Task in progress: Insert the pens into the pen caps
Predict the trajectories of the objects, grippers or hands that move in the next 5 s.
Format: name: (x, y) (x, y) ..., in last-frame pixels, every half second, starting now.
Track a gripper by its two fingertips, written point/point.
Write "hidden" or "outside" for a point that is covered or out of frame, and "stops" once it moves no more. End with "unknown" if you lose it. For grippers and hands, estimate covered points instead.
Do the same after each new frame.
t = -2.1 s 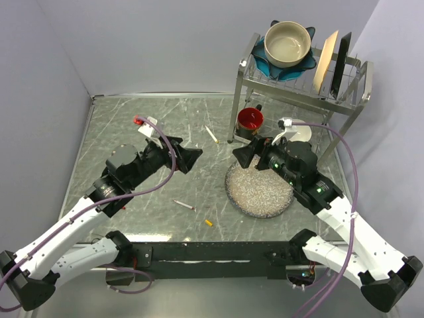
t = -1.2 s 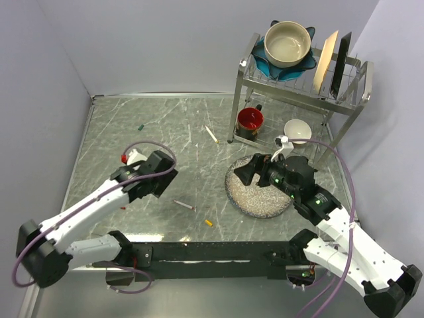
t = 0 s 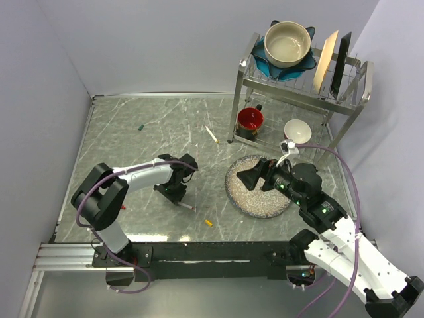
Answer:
white pen with red tip: (185, 205) (188, 202) (207, 194) (207, 194) (209, 195) (213, 195) (226, 191) (230, 193) stops
robot's left gripper: (175, 204)/(178, 201) (181, 194)/(181, 194) (202, 185)/(203, 184) (204, 184)/(204, 184) (208, 188)/(208, 188) (199, 186)/(211, 187) (146, 180)/(159, 161) (105, 206)/(111, 184) (115, 212)/(121, 194) (115, 210)/(120, 199) (117, 204)/(117, 203)
robot's right gripper: (238, 173)/(255, 170) (229, 185)/(241, 180) (216, 194)/(222, 190) (207, 204)/(210, 200) (203, 206)/(205, 203) (206, 200)/(206, 199) (219, 195)/(220, 194) (223, 197)/(224, 196) stops

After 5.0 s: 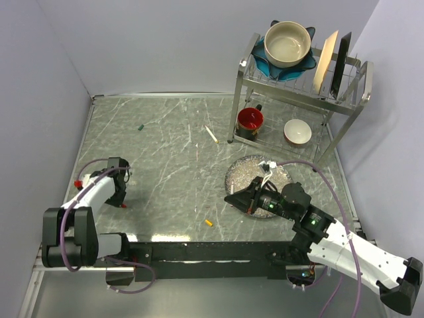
white pen with red tip: (233, 193) (224, 198) (204, 209) (194, 209) (191, 206) (189, 207) (188, 209) (187, 208) stops
red pen cap: (122, 205) (135, 184) (159, 180) (168, 183) (181, 185) (184, 186) stops
robot's left gripper: (116, 204)/(116, 204) (131, 171)/(131, 171) (157, 173)/(157, 173) (166, 176)/(166, 176) (180, 177)/(180, 178) (184, 179)/(184, 179) stops
robot's right gripper: (225, 198)/(226, 197) (220, 201)/(221, 200) (200, 214)/(200, 213) (187, 216)/(187, 216) (185, 212)/(185, 211) (182, 216)/(182, 215) (182, 217)/(182, 216) (181, 216)/(181, 214) stops

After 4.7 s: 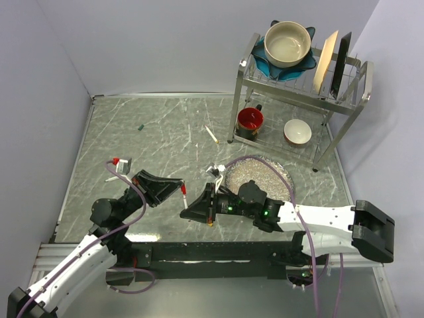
white pen with red tip: (186, 206) (185, 206) (185, 204) (186, 202) (188, 197) (192, 191) (198, 188) (203, 185) (206, 185) (204, 184) (192, 185)
red pen cap: (183, 189) (182, 189) (182, 189) (182, 187) (183, 182) (186, 178) (192, 175) (195, 173) (198, 173) (200, 171) hidden
robot's left gripper: (182, 181)/(182, 181) (182, 183)/(182, 183) (182, 183)/(182, 185) (184, 177)/(185, 183) (184, 178)/(184, 179) (187, 172)/(187, 172) (193, 170)/(193, 170) (197, 169)/(197, 169) (195, 164)/(195, 164) (207, 173)/(208, 173) (189, 164)/(190, 164)
robot's right gripper: (180, 214)/(181, 213) (180, 211)/(180, 210) (179, 209)/(180, 208) (179, 209)/(180, 208) (180, 205)/(181, 203) (186, 196)/(187, 195) (195, 192)/(195, 192) (199, 191)/(199, 190) (200, 185)/(200, 184) (217, 200)/(221, 186) (231, 196)/(241, 182)

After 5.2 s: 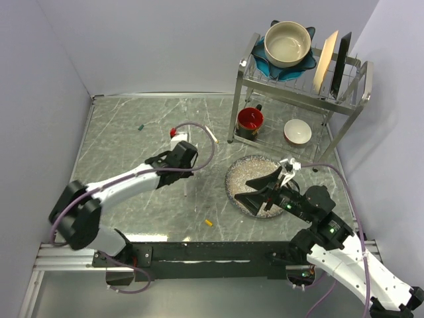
robot's left gripper: (185, 169)/(186, 169) (182, 176)/(185, 176) (174, 177)/(186, 176) (186, 140)/(201, 135) (184, 143)/(199, 136) (160, 154)/(181, 149) (152, 165)/(173, 163) (150, 165)/(172, 163) (148, 164)/(170, 162) stops
robot's right gripper: (234, 194)/(245, 182) (238, 195)/(250, 184) (240, 195)/(252, 184) (242, 194)/(255, 184) (237, 179)/(254, 175) (208, 130)/(224, 127) (197, 136)/(207, 130) (204, 138)/(214, 132) (204, 140)/(214, 135) (207, 143)/(213, 140) (208, 144)/(212, 142)

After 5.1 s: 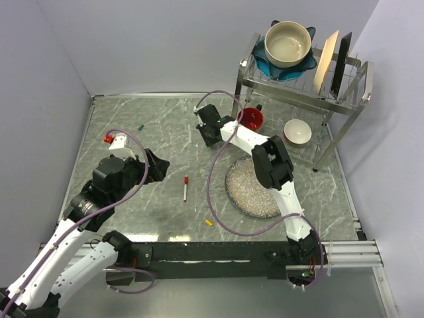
white pen with yellow tip: hidden hidden hidden (195, 182) (191, 185) (191, 186) (194, 187) (221, 176) (234, 177) (245, 177) (247, 178)
robot's left gripper: (145, 164)/(167, 162) (149, 168)/(170, 164) (163, 176)/(180, 168) (176, 172)/(189, 166) (187, 169)/(188, 169) (194, 177)/(194, 177) (183, 174)/(195, 173) (175, 183)/(183, 172) (199, 208)/(207, 197) (202, 220)/(208, 212) (204, 225)/(209, 219)
robot's right gripper: (209, 144)/(212, 142) (207, 158)/(209, 157) (208, 176)/(210, 175) (193, 183)/(195, 182) (189, 189)/(191, 188) (185, 193)/(188, 190) (188, 191)/(189, 190) (216, 179)/(218, 178) (230, 182)/(233, 181) (239, 181)/(241, 180) (241, 181)/(243, 180)

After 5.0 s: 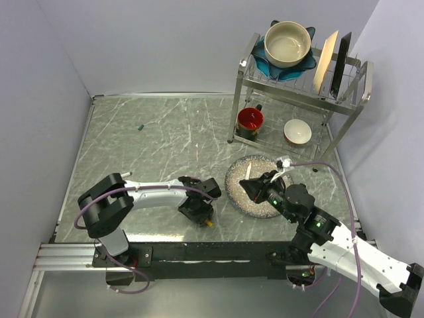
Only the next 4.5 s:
white pen with yellow tip: (247, 178) (249, 178) (242, 187) (230, 202) (213, 208) (209, 203) stops
yellow pen cap: (209, 223) (208, 223) (206, 207) (202, 180) (198, 175) (202, 179) (204, 181) (204, 181) (204, 183) (205, 185)
robot's left gripper: (204, 225)/(209, 219) (205, 225)/(208, 222) (204, 219)/(205, 218) (200, 177)/(200, 177) (195, 171)/(195, 171) (201, 176)/(201, 176) (204, 178)/(204, 178) (203, 178)/(204, 178) (203, 180)/(204, 180) (205, 183)/(205, 183)
robot's right gripper: (241, 181)/(243, 180) (242, 181)/(244, 181) (239, 185)/(241, 184) (223, 208)/(224, 206) (208, 216)/(209, 214) (203, 210)/(204, 208) (203, 210)/(204, 208) (203, 209)/(204, 207) stops

